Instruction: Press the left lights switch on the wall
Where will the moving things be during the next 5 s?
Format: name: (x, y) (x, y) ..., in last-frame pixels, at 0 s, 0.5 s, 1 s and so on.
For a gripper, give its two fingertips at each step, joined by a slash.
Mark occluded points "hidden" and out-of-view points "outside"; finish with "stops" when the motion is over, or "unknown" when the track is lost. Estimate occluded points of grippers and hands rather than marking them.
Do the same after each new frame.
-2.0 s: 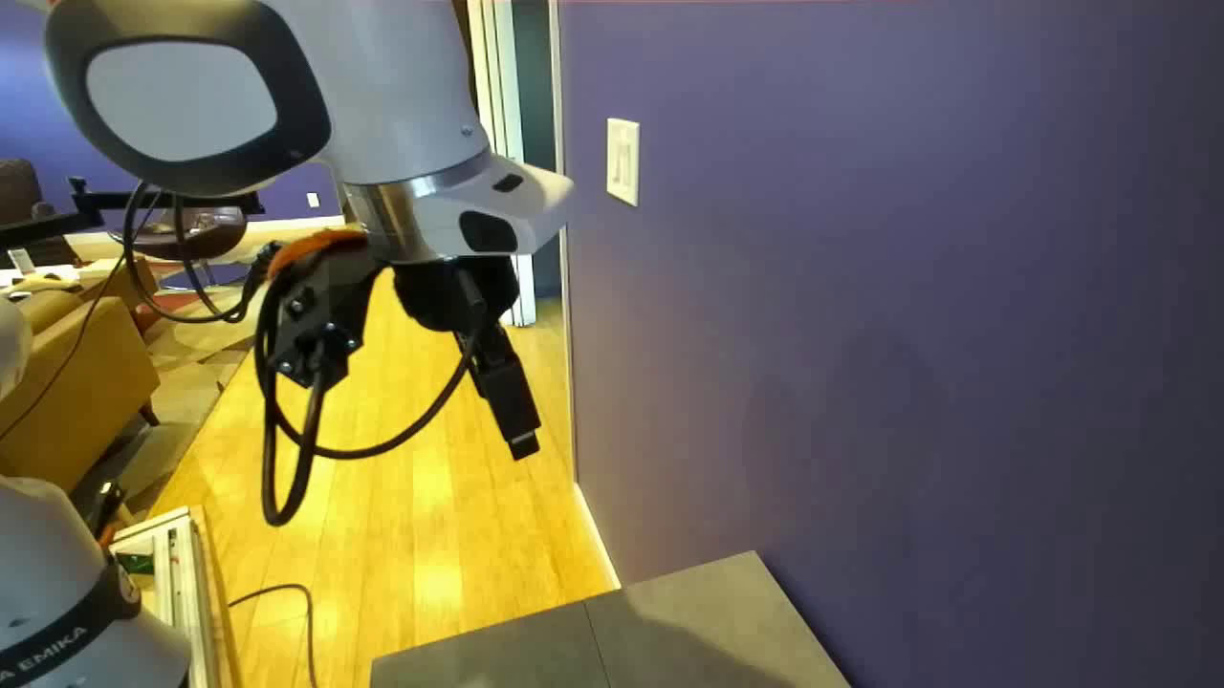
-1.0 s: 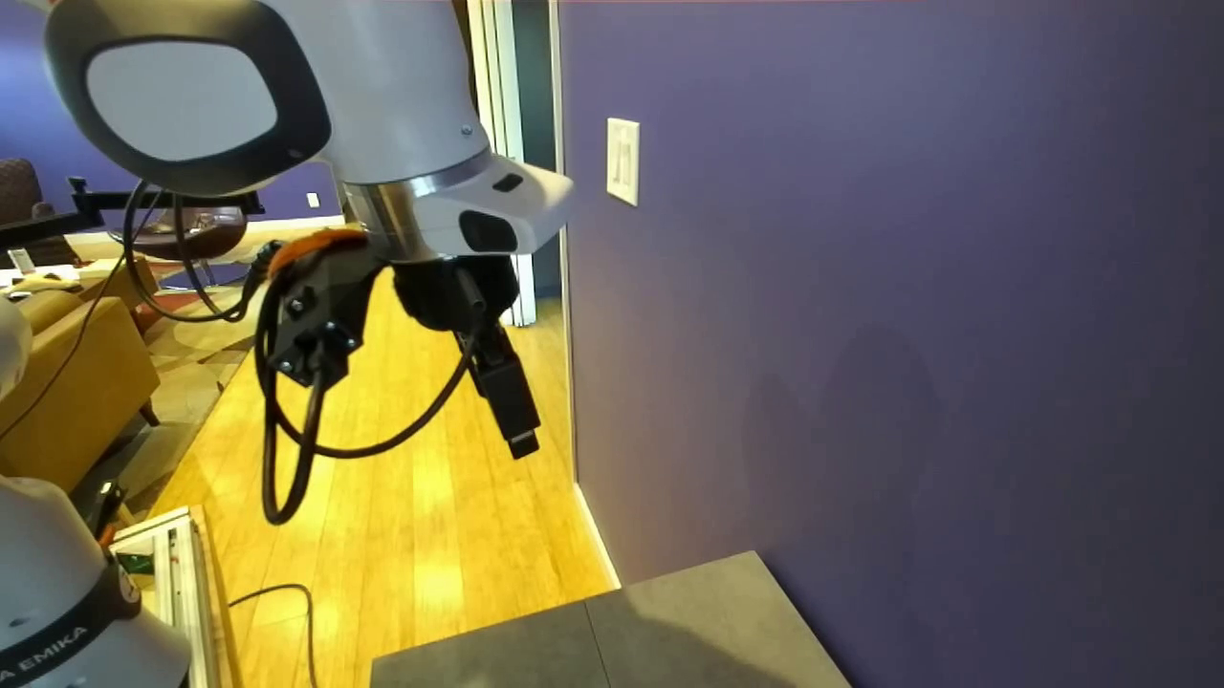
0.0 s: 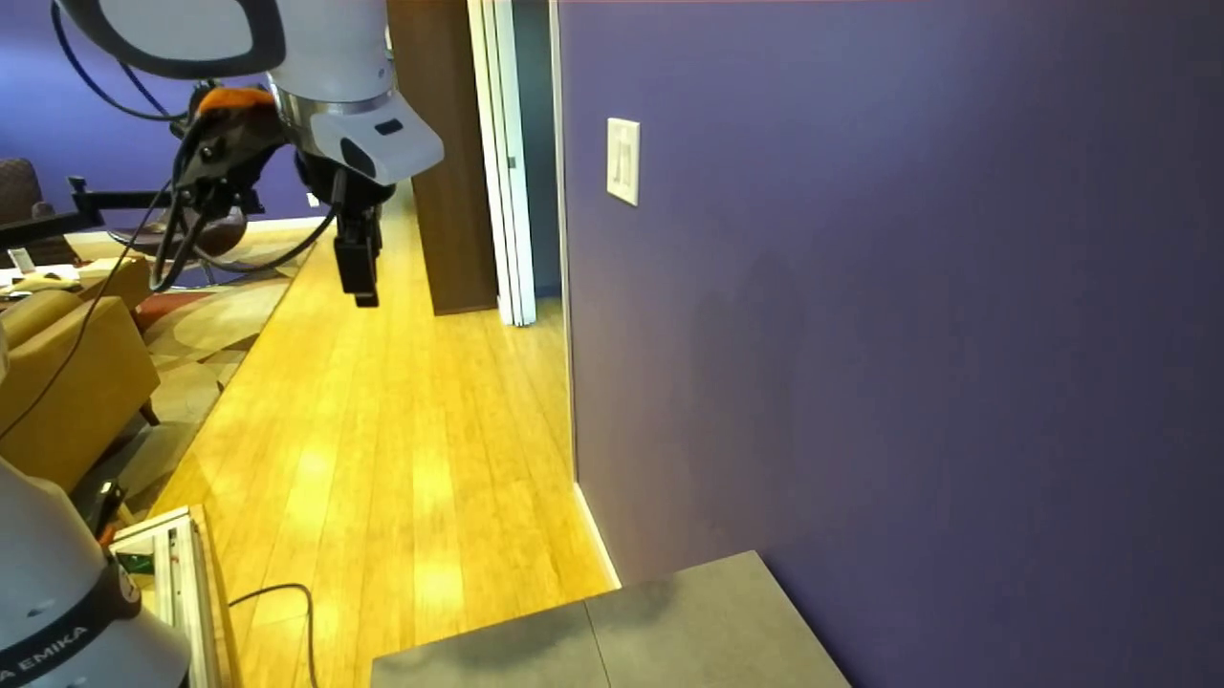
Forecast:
gripper: (370, 308)/(375, 254) (394, 236)/(400, 181) (424, 224)/(428, 169) (436, 224)/(440, 170) (450, 213)/(462, 158) (491, 191)/(501, 135) (536, 206)/(544, 150) (557, 215)/(567, 162) (558, 213)/(567, 160) (570, 204)/(577, 151) (588, 207)/(593, 154)

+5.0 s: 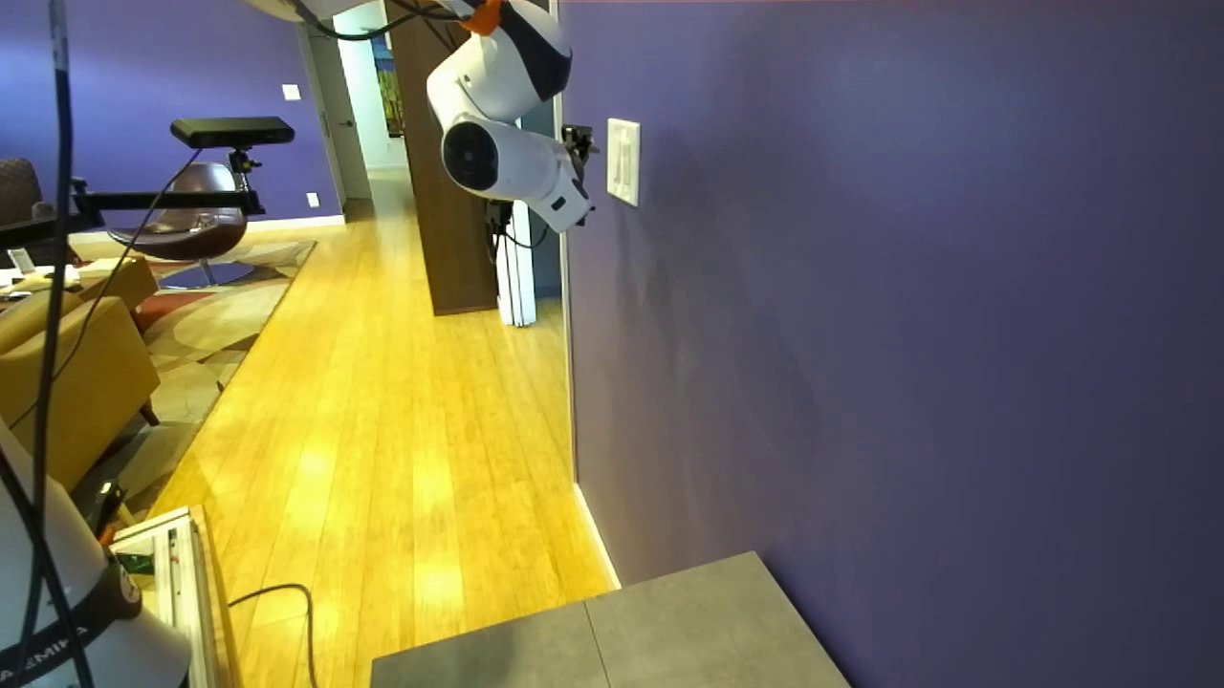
gripper: (588, 207)/(593, 154) (600, 207)/(605, 155) (603, 205)/(608, 153) (606, 208)/(611, 156) (606, 216)/(611, 165) (611, 199)/(616, 147) (611, 197)/(617, 145) (609, 200)/(616, 148) (591, 188)/(595, 135) (568, 198)/(560, 148) (569, 202)/(551, 161)

